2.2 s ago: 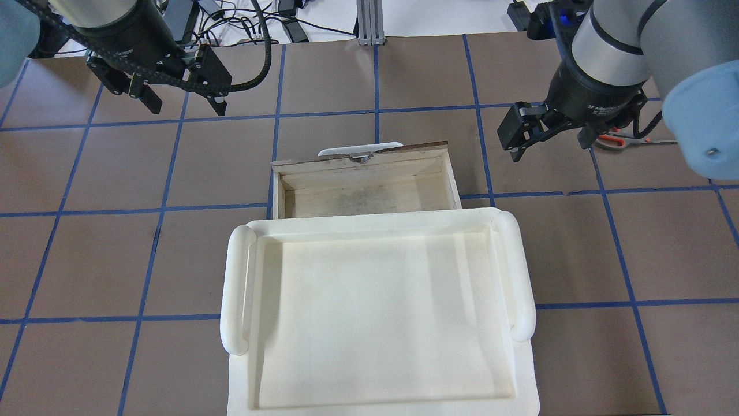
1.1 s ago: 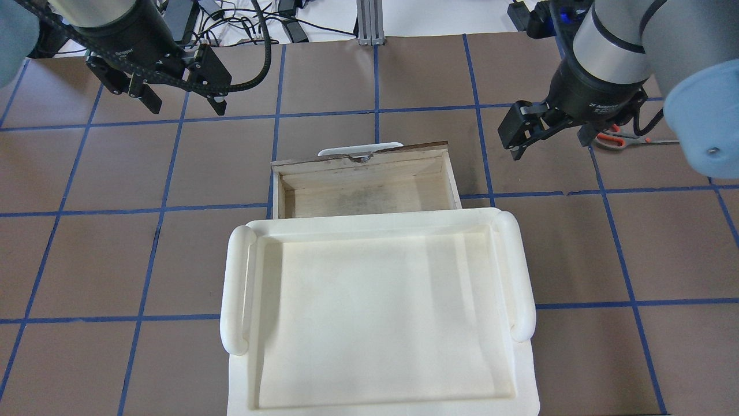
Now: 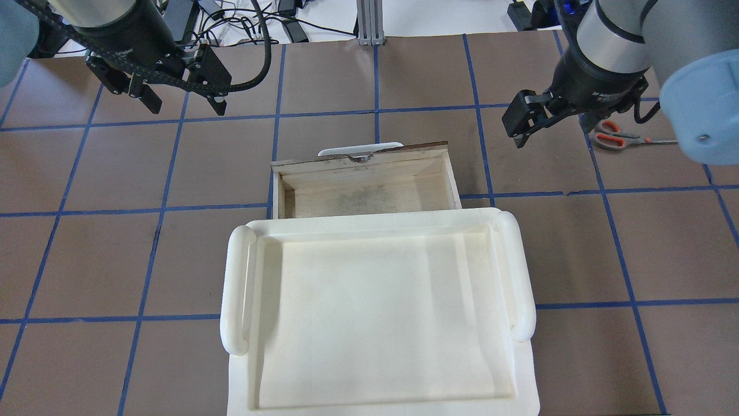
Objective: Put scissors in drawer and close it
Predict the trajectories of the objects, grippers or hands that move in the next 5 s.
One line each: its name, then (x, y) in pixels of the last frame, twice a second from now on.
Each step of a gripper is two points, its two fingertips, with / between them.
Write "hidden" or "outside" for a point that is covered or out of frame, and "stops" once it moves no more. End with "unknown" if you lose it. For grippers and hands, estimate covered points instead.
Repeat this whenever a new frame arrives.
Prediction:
robot's right gripper: (520, 141)/(581, 128) (548, 130)/(605, 110) (604, 126)/(649, 98) (648, 134)/(672, 98) (665, 144)/(675, 107) (663, 154)/(668, 118) (651, 163)/(653, 129) (647, 158)/(644, 124) (646, 151)/(641, 118) (642, 150)/(637, 120) (639, 150)/(635, 125)

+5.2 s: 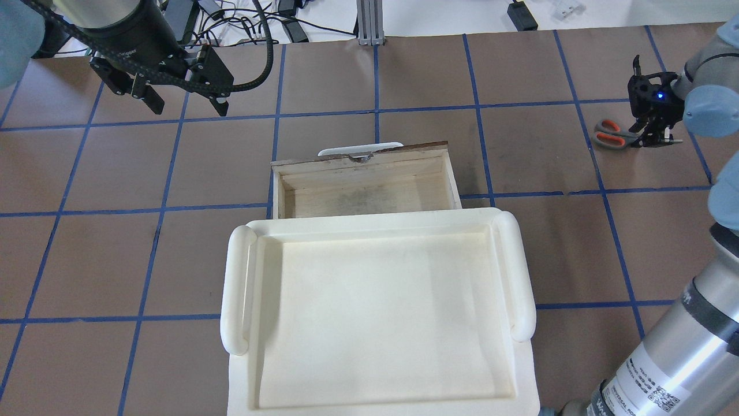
orange and grey scissors: (629, 136) (629, 129) (627, 118) (607, 103) (552, 105) (485, 126) (405, 163) (383, 186) (372, 200) (367, 205) (368, 206)
robot's right gripper: (638, 145)/(635, 129) (635, 139)/(633, 129) (638, 125)/(636, 113) (617, 109)/(614, 96) (551, 114)/(548, 101) (473, 138)/(471, 124) (413, 173)/(409, 159) (392, 197)/(387, 183) (383, 206)/(378, 193) (377, 212)/(372, 199) (377, 214)/(371, 199)

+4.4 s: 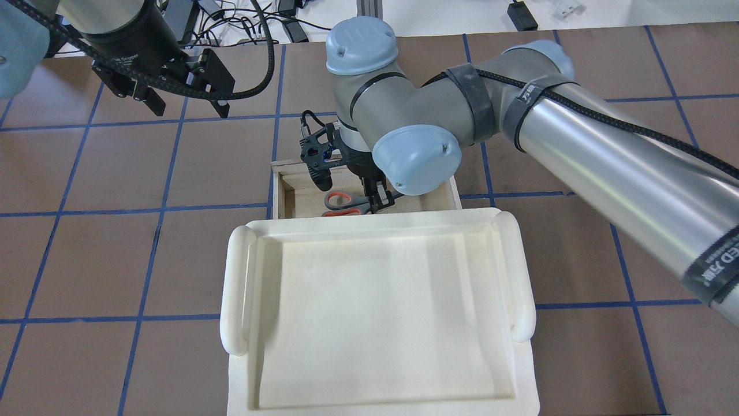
robot's left gripper: (166, 111)/(224, 112) (166, 111)/(225, 112) (166, 111)/(225, 112) (167, 111)/(226, 112) (176, 97)/(233, 95) (221, 73)/(274, 71) (263, 80)/(310, 79) (309, 103)/(351, 104) (330, 113)/(370, 116) (337, 125)/(378, 128) (336, 135)/(377, 140)
robot's right gripper: (378, 210)/(372, 198) (377, 214)/(372, 200) (380, 210)/(369, 181) (400, 166)/(414, 122) (453, 127)/(495, 100) (483, 104)/(534, 81) (488, 91)/(546, 78) (482, 106)/(540, 98) (497, 117)/(556, 113) (500, 118)/(560, 114) (501, 124)/(561, 120)

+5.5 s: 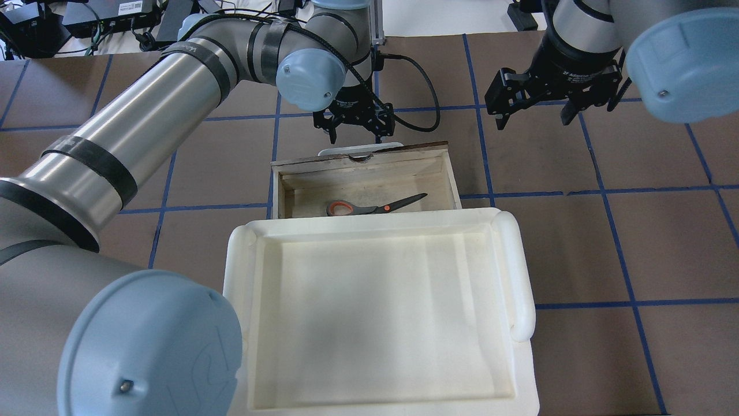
wooden drawer with white handle: (365, 192) (369, 197) (369, 202) (368, 208) (368, 215) (368, 225) (368, 234) (368, 234) (368, 237) (368, 240) (369, 246)
robot's left gripper: (335, 138)/(376, 143) (332, 142)/(375, 147) (330, 146)/(373, 151) (327, 150)/(370, 155) (323, 158)/(367, 164) (318, 165)/(363, 170) (312, 172)/(357, 177) (306, 166)/(351, 170) (310, 164)/(353, 170) (312, 177)/(356, 184) (309, 188)/(354, 195)
robot's right gripper: (502, 124)/(561, 120) (501, 125)/(561, 120) (501, 125)/(561, 121) (500, 124)/(560, 121) (500, 118)/(560, 116) (500, 109)/(559, 106) (501, 110)/(561, 107) (509, 116)/(569, 111) stops

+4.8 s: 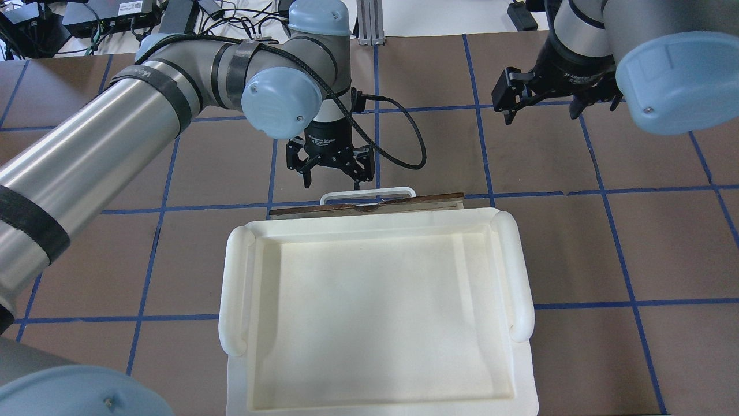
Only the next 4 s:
robot's left gripper: (310, 183)/(355, 190) (306, 194)/(351, 201) (302, 204)/(349, 211) (302, 209)/(349, 217) (300, 213)/(347, 221) (285, 187)/(334, 193) (203, 138)/(262, 134) (148, 134)/(211, 123) (126, 134)/(191, 121)

